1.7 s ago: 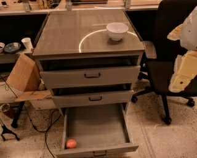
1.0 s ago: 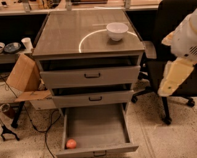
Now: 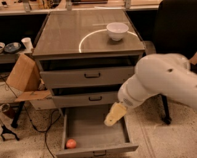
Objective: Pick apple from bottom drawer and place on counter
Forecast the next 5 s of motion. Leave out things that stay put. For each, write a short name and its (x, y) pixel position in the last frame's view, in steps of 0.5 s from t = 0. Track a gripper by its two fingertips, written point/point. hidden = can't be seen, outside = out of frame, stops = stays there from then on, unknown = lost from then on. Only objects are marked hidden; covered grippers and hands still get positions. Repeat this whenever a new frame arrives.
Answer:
robot gripper with yellow fingers: (108, 124)/(122, 92) (97, 132)/(110, 106) (92, 133)/(104, 109) (89, 130)/(101, 106) (84, 125)/(95, 104) (81, 128)/(90, 110) (78, 131)/(87, 115) (77, 134)/(86, 118) (76, 136)/(85, 121) (76, 140)/(86, 126) (76, 143)/(86, 130)

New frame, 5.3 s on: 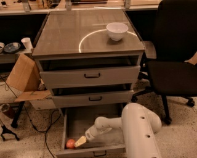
red apple: (71, 144) (71, 144) (71, 144) (71, 144) (71, 144) (71, 144) (71, 144) (76, 137) (82, 127) (90, 117) (97, 107)
robot gripper with yellow fingers: (76, 146)/(86, 132) (72, 147)/(82, 134) (69, 148)/(79, 135) (66, 148)/(76, 136) (65, 147)/(75, 135) (66, 147)/(73, 138) (67, 146)/(71, 141) (73, 139)/(76, 133) (79, 128)/(82, 123) (86, 120)/(90, 113) (93, 110)/(97, 103)

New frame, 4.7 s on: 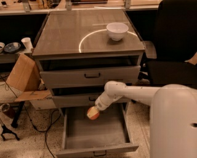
red apple: (93, 113) (99, 104) (101, 101) (102, 97) (102, 85) (102, 72) (101, 67) (97, 60) (85, 44) (74, 33) (70, 30)
robot gripper with yellow fingers: (89, 116)/(93, 109) (95, 107)/(99, 100) (97, 104)/(101, 97) (97, 101)/(102, 92) (97, 89)/(102, 79) (96, 78)/(102, 66) (96, 73)/(101, 60) (91, 67)/(96, 54) (79, 50)/(84, 38) (68, 39)/(74, 28) (64, 35)/(69, 25)

